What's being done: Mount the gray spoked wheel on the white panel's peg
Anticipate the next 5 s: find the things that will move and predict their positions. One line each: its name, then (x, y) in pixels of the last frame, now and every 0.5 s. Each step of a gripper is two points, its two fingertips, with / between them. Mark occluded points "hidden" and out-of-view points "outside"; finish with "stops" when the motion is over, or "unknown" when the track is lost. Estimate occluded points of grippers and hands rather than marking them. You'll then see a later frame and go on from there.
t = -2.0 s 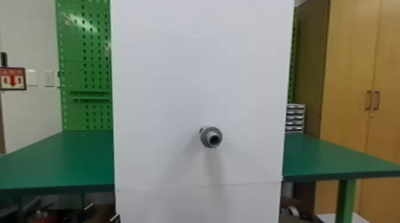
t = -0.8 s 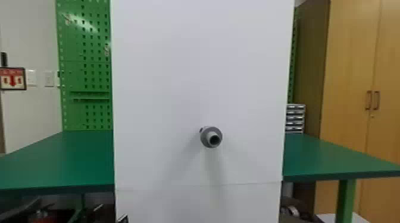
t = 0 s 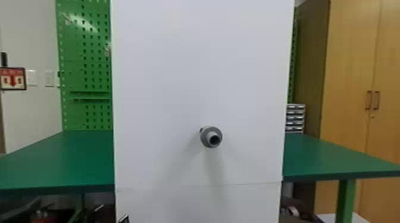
gray spoked wheel: hidden (221, 222) (218, 219) (214, 215) (212, 186) (210, 171) (208, 158) (209, 151) (212, 146) (214, 143) (215, 140)
right gripper: outside outside outside (260, 194)/(269, 192) (259, 167)/(268, 165) (257, 152)/(266, 150) (256, 140)/(266, 138) (257, 133)/(267, 132) (259, 130)/(269, 128) (261, 127)/(271, 126) (261, 125)/(271, 124)

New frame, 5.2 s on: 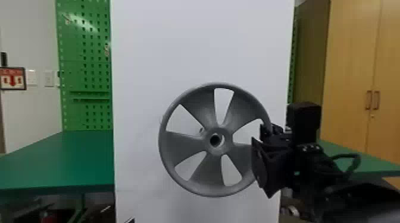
right gripper: (261, 125)/(271, 123) (261, 125)/(270, 124) (261, 126)/(270, 125) (261, 126)/(269, 125) (260, 128)/(268, 126) (256, 126)/(265, 125) (254, 126)/(263, 125) (254, 126)/(262, 126) stops

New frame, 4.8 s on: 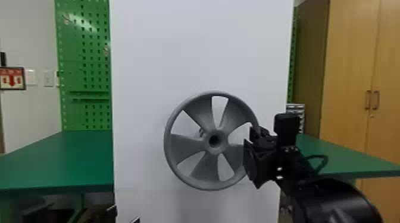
right gripper: (251, 127)/(259, 126) (252, 128)/(261, 127) (253, 129)/(262, 128) (254, 128)/(263, 128) (251, 128)/(260, 128) (252, 129)/(261, 128) (253, 130)/(262, 129) (252, 132)/(266, 133) (250, 134)/(272, 138) (248, 136)/(277, 143) (246, 136)/(277, 143)

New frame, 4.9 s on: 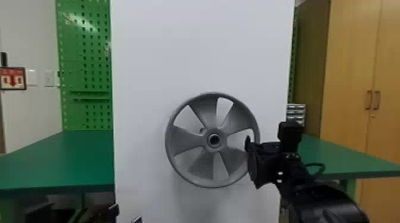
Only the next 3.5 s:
right gripper: (248, 136)/(278, 143) (241, 137)/(273, 145) (238, 158)/(275, 159) (240, 199)/(279, 201) outside outside outside outside

